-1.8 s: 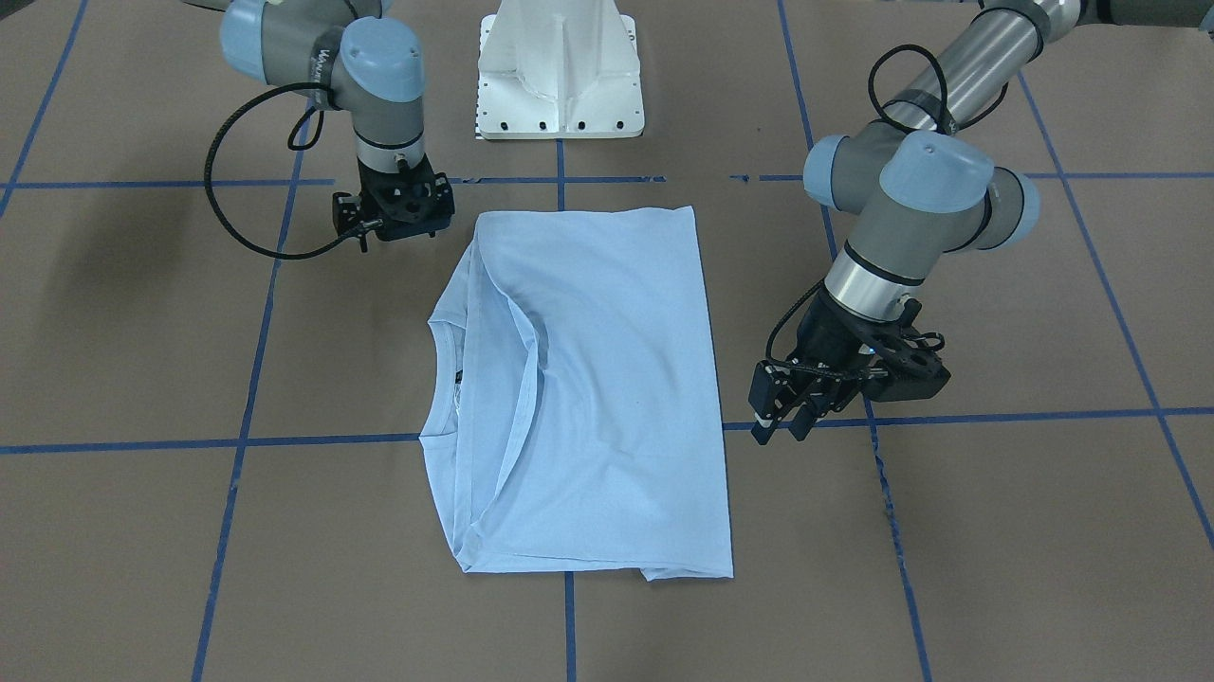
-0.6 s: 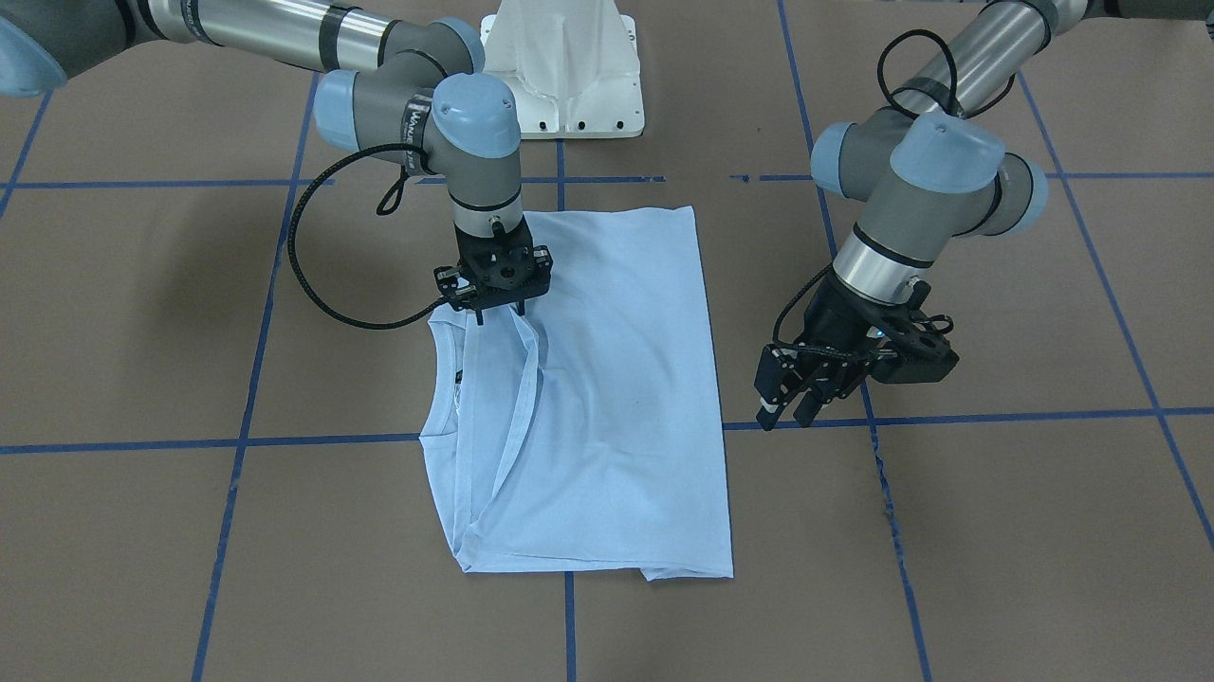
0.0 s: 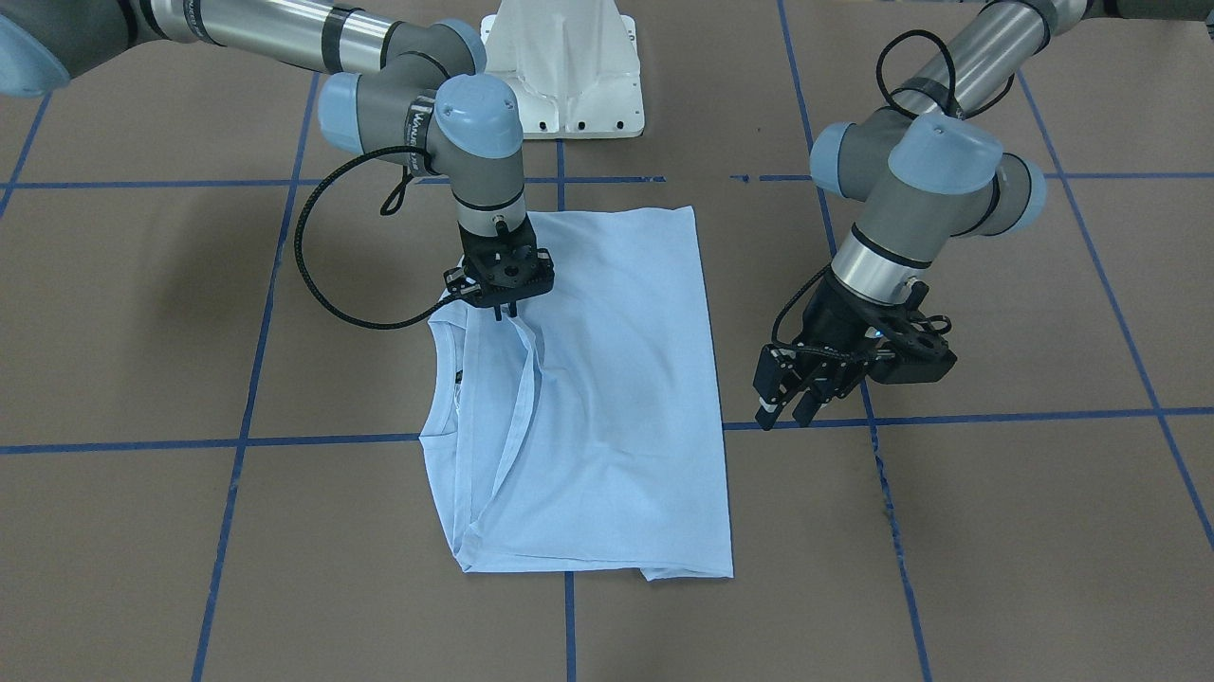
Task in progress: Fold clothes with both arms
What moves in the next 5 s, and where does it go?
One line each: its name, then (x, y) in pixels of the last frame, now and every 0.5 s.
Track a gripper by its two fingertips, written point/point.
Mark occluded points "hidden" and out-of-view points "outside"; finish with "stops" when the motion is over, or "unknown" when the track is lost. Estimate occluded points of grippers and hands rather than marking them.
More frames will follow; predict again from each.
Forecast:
robot's right gripper: (513, 315)/(498, 319) (498, 304)/(498, 304) (481, 295)/(481, 295) (495, 291)/(464, 297) (537, 261)/(486, 249) (525, 242)/(484, 221) (523, 231)/(484, 210) (514, 246)/(477, 224) stops

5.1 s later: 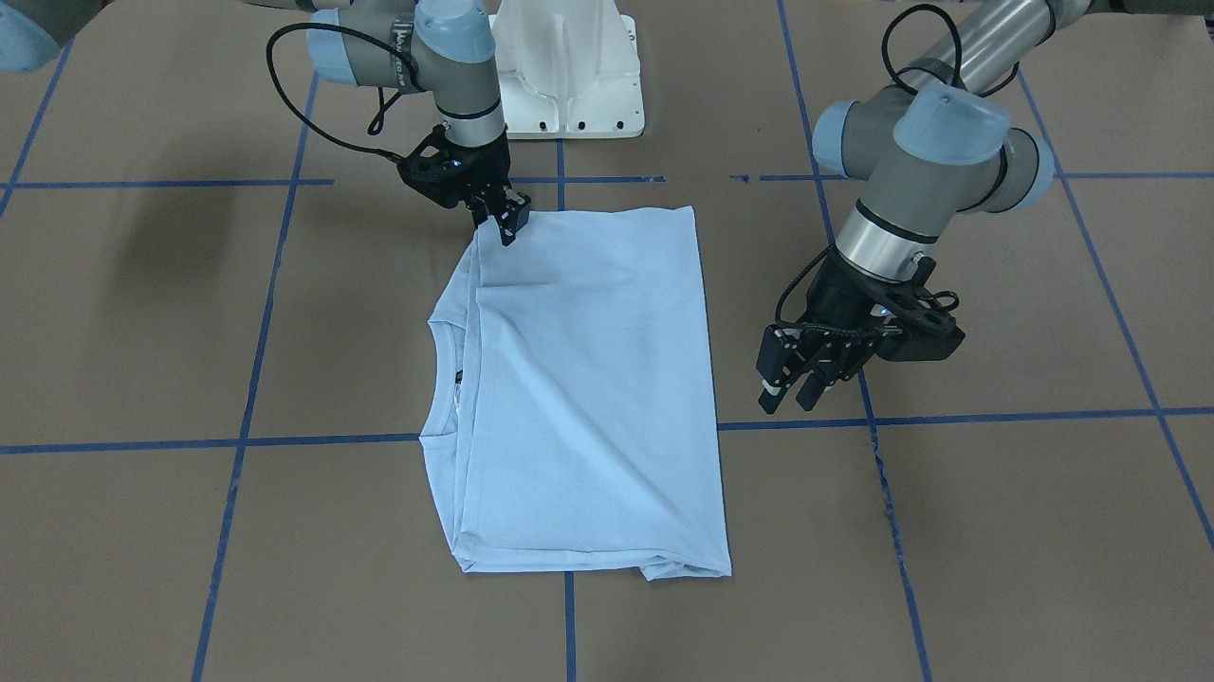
light blue T-shirt: (580, 394) (575, 387) (569, 379) (564, 372) (563, 371) (562, 370) (561, 369) (561, 369) (561, 354) (557, 299) (557, 272)
robot's left gripper: (802, 409)/(766, 411) (803, 409)/(768, 412) (803, 404)/(768, 407) (755, 311)/(725, 315) (683, 227)/(657, 236) (664, 198)/(640, 207) (662, 194)/(644, 201) (650, 190)/(647, 191) (643, 169)/(642, 169) (622, 79)/(622, 79) (641, 99)/(641, 99)
robot's right gripper: (509, 245)/(483, 229) (498, 242)/(494, 240) (496, 238)/(493, 236) (469, 214)/(467, 213) (467, 210)/(465, 209) (467, 210)/(465, 209) (468, 211)/(465, 209) (467, 208)/(465, 207) (467, 205)/(465, 203) (452, 149)/(450, 148) (456, 179)/(454, 178)

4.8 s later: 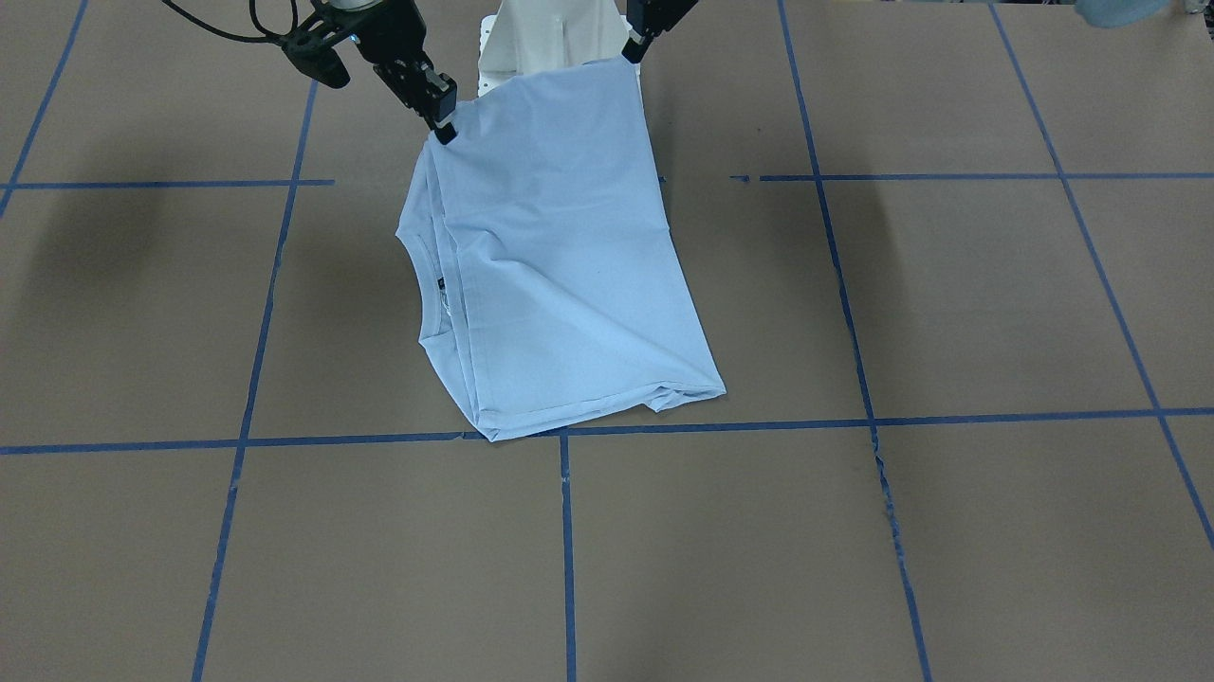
light blue T-shirt: (554, 261) (564, 297) (573, 330) (579, 342) (582, 349) stops
robot's left gripper: (629, 69)/(628, 69) (671, 180)/(671, 180) (689, 234)/(688, 235) (718, 324)/(718, 324) (777, 437)/(754, 442) (779, 405)/(749, 407) (776, 386)/(746, 387) (783, 385)/(754, 387) (798, 389)/(768, 390) (999, 398)/(960, 390) outside/(1206, 355)
robot's right gripper: (451, 147)/(448, 146) (467, 249)/(465, 248) (484, 307)/(481, 305) (504, 373)/(501, 371) (524, 446)/(481, 425) (510, 419)/(452, 395) (540, 359)/(523, 355) (540, 423)/(540, 423) (428, 517)/(428, 517) (214, 510)/(214, 510) outside

